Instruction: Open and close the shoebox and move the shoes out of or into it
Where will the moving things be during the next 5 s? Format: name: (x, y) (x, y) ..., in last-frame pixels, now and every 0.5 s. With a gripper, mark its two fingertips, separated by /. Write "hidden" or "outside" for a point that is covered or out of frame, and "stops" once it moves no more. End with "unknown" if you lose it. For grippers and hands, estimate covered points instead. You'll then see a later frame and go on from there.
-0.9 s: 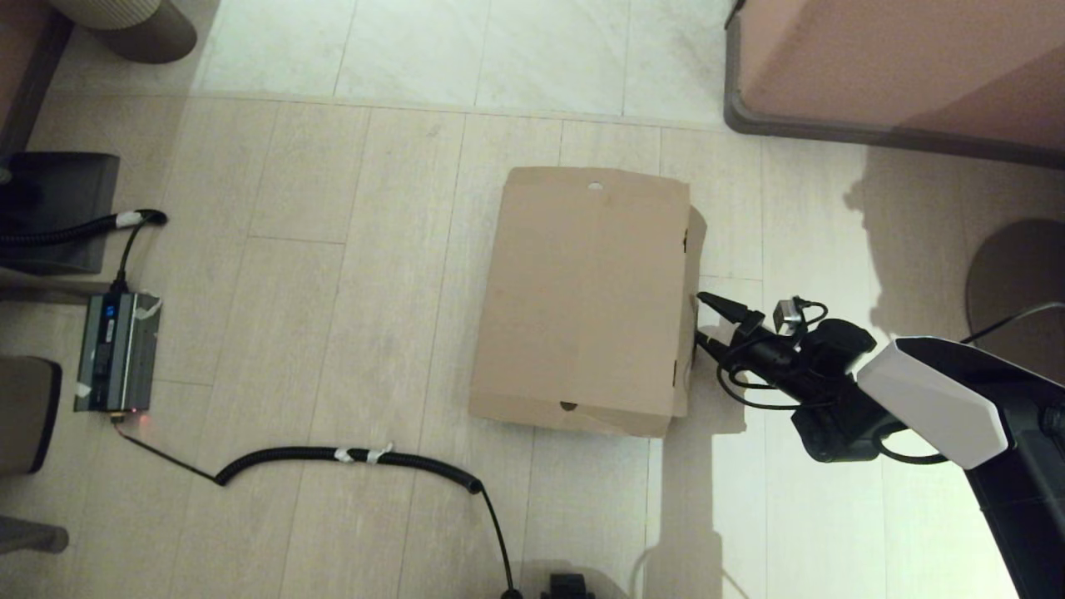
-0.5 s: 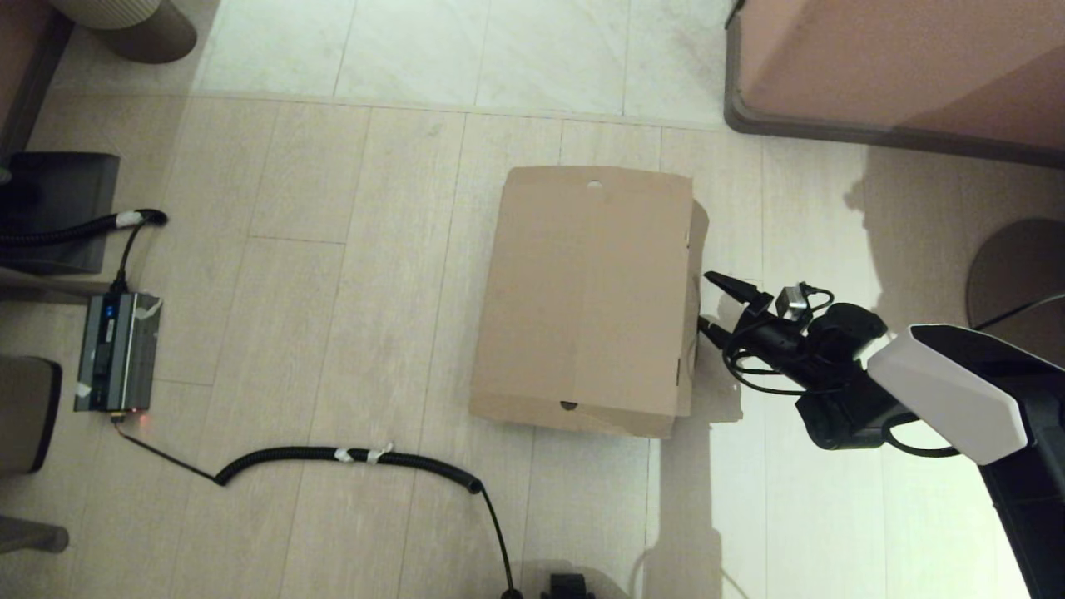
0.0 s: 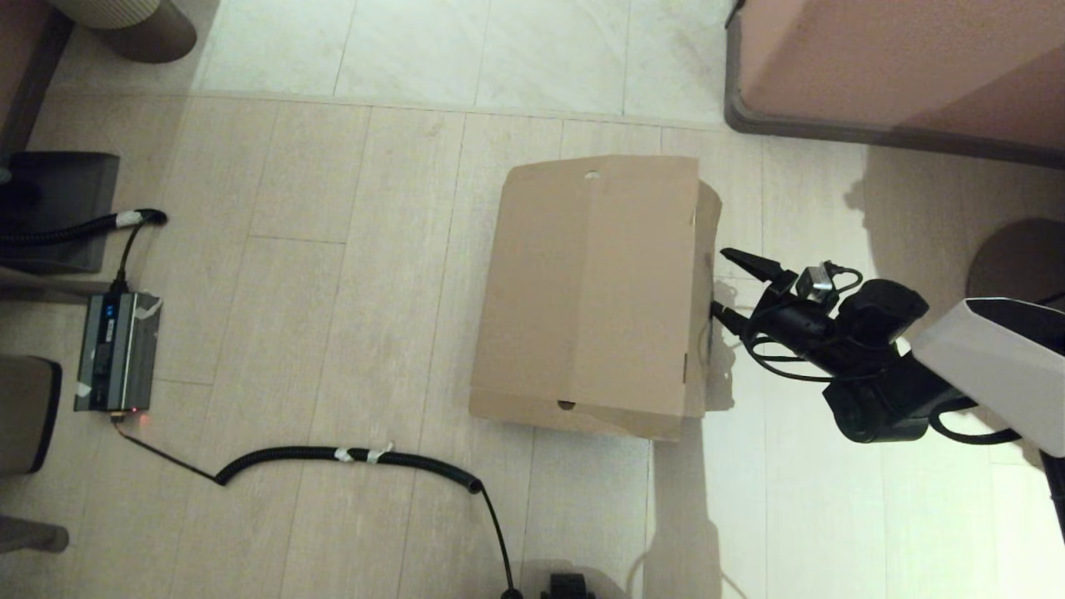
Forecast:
brown cardboard shoebox: (589, 296) (585, 284) (581, 271) (551, 266) (484, 266) (480, 275) (487, 286) (493, 295) stops
robot's right gripper: (725, 251)/(706, 299) (730, 201)/(699, 261) (688, 131)/(641, 213) (561, 69)/(507, 182) (435, 129)/(406, 229) (456, 214)/(449, 270) (708, 106)/(690, 159) (924, 361)/(931, 371) (961, 588)/(1000, 575) outside outside

